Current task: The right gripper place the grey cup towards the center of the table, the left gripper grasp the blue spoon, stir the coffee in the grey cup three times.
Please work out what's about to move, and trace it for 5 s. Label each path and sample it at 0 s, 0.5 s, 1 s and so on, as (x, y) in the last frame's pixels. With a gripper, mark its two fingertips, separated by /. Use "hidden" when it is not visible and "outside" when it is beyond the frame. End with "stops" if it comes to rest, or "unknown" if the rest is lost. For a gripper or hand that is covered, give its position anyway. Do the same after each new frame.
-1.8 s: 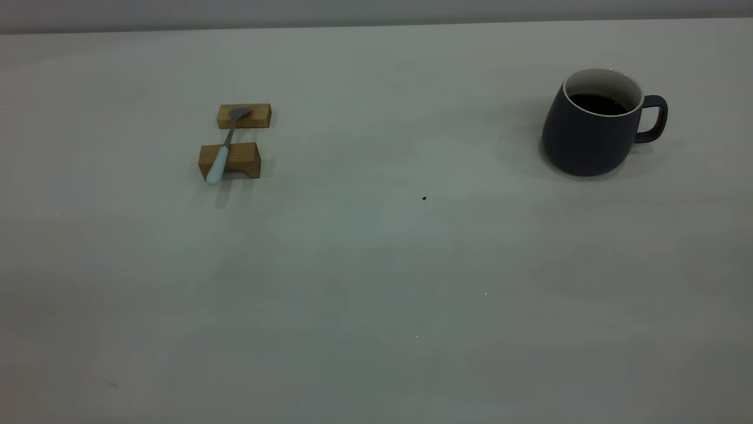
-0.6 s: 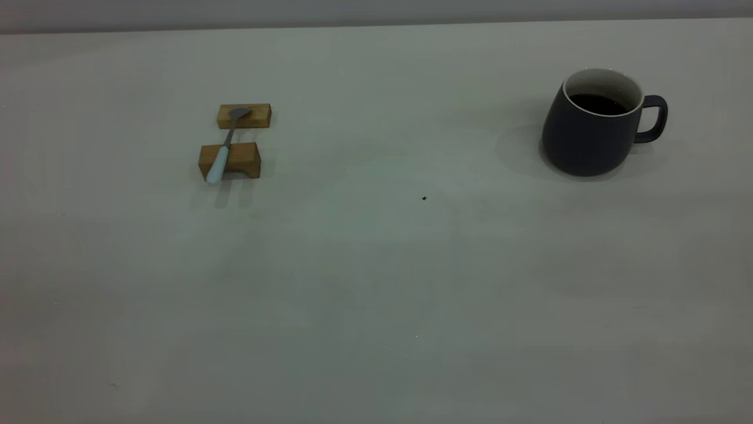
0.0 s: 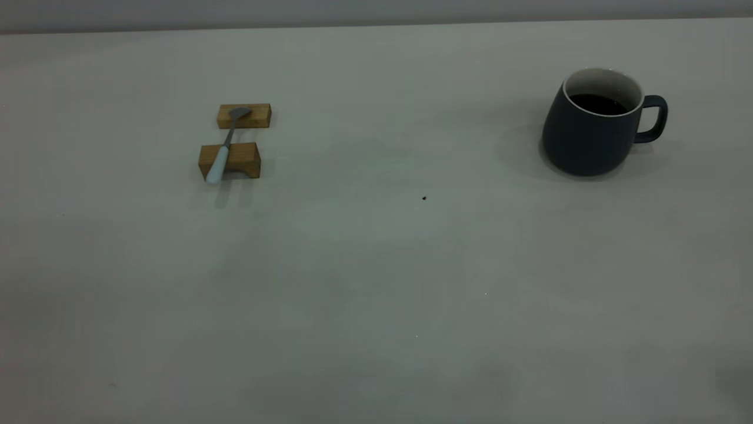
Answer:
dark grey cup: (599, 122) (599, 122) (599, 122) (599, 122) (599, 122) (568, 126) (499, 132) (457, 135) (421, 138) stops
robot's right gripper: outside outside (710, 85)/(737, 48) (695, 115)/(702, 73) (667, 128)/(668, 86) (617, 137)/(614, 94) (515, 154)/(520, 111) (451, 153)/(464, 111) outside outside outside

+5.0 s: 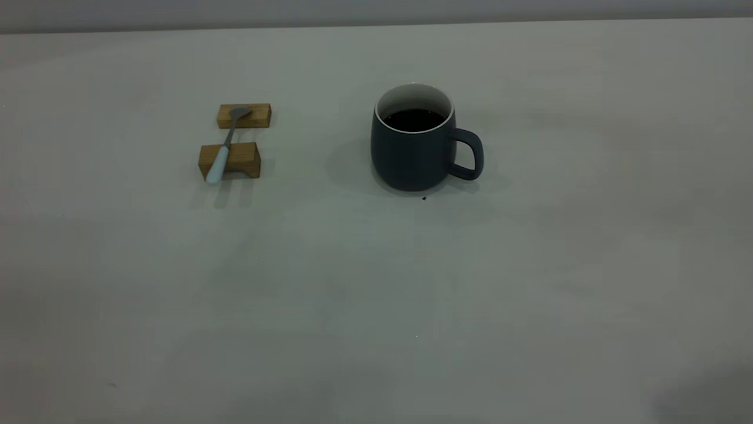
blue-handled spoon: (227, 146) (227, 146) (227, 146) (227, 146) (227, 146) (227, 146) (227, 146) (227, 146) (227, 146) (226, 78) (290, 30)
robot's left gripper: outside outside outside outside outside outside (23, 66)/(97, 62) (166, 156)/(223, 155) (202, 190)/(241, 191) (220, 140)/(233, 139) (323, 12)/(334, 0)

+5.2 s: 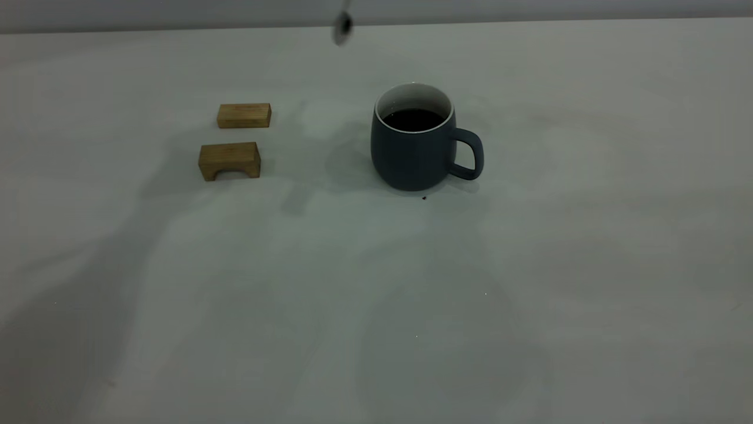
blue-handled spoon: (345, 16) (413, 69) (416, 99) (431, 116) (414, 90) (415, 111) (412, 86) (414, 92) (415, 99) (419, 115) (422, 131)
robot's left gripper: outside (456, 45)/(462, 33) (452, 93)/(457, 81) (466, 108)/(471, 97) (452, 82)/(457, 71) (449, 106)/(454, 97) (445, 76)/(450, 66) (424, 104)/(429, 96) (435, 91)/(439, 83) (446, 119)/(462, 94) (340, 77)/(382, 48)

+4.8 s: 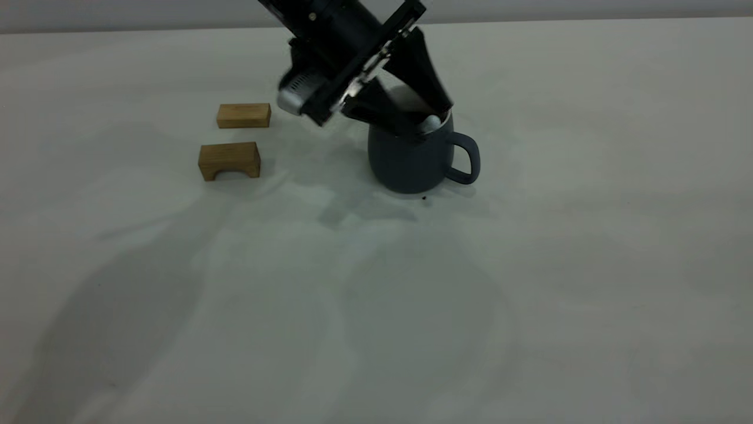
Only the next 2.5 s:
robot's left gripper: (415, 144)/(445, 110) outside outside outside outside outside

